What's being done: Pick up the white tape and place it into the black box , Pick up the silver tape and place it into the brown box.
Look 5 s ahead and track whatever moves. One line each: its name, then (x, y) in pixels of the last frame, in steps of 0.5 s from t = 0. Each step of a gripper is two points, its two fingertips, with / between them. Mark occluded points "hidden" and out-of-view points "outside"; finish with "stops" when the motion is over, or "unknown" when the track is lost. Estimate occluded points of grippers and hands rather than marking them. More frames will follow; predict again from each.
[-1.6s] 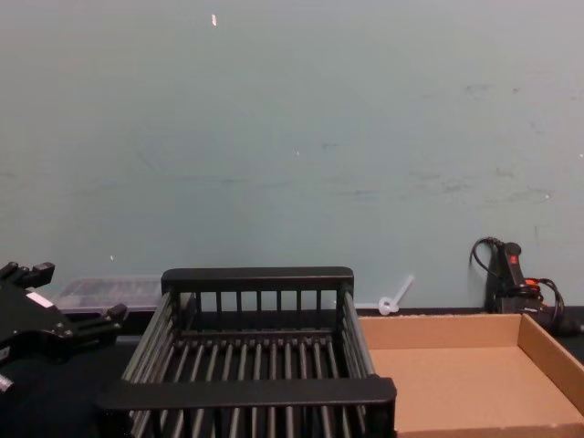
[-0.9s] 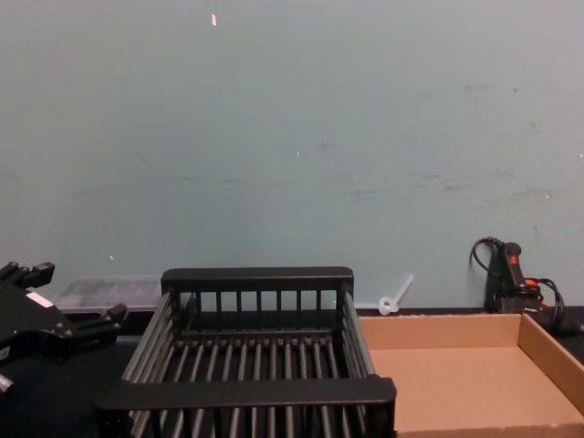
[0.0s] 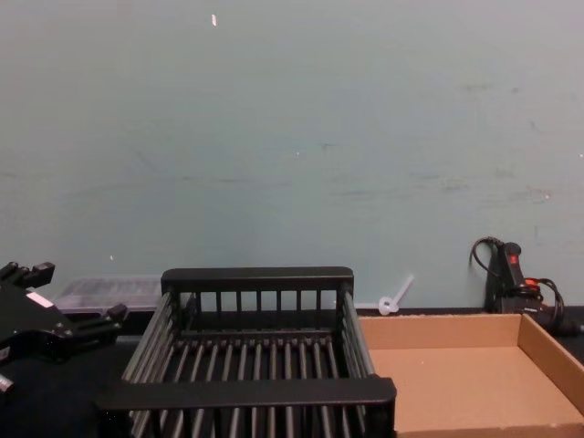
white tape roll: hidden hidden hidden (577, 436) (558, 389) (501, 339) (437, 302) (376, 301) (316, 300) (306, 325) (275, 346)
right gripper: outside outside outside outside (580, 349)/(582, 340) (522, 313)/(527, 304) (452, 275)/(459, 268) (392, 275)/(399, 267) (332, 274)/(339, 266) (328, 275)/(339, 264) (319, 279)/(342, 259)

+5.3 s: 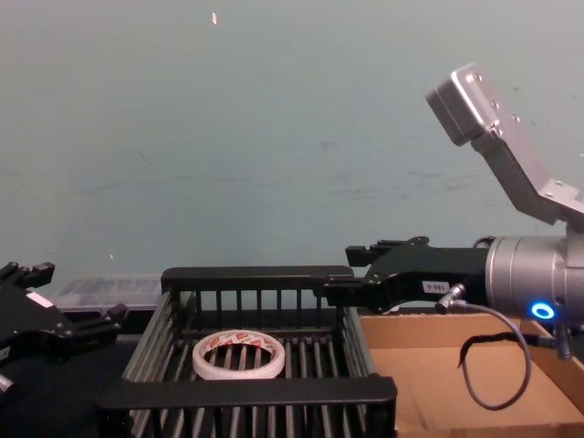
right gripper: (310, 284)/(348, 255) (312, 283)/(359, 246) (343, 305)/(394, 261) (394, 342)/(445, 292) (434, 371)/(485, 317) outside outside outside outside outside outside

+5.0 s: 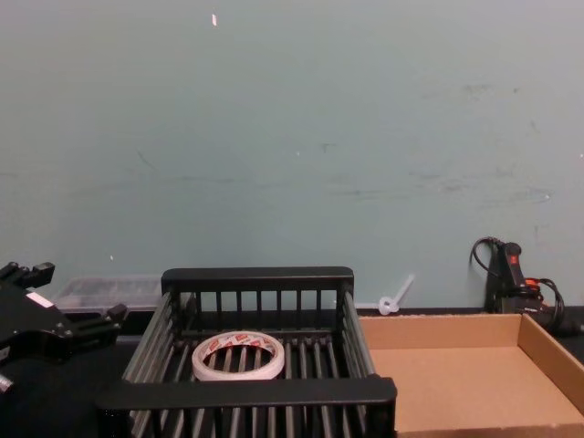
silver tape roll: hidden hidden hidden hidden hidden (507, 421) (507, 375) (498, 365) (500, 377) (504, 388) (508, 390)
right gripper: outside outside outside outside outside (506, 397)/(519, 383) (507, 349)/(519, 337) (497, 341)/(510, 331) (494, 342)/(509, 331) (488, 346)/(514, 328) (478, 353)/(524, 322)

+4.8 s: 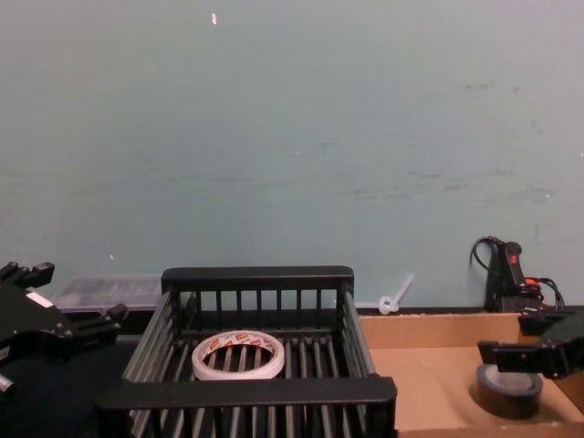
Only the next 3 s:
right gripper: (480, 351)/(521, 324) (475, 356)/(527, 320) (496, 308)/(562, 275) (519, 317)/(580, 283) (524, 316)/(582, 282) stops

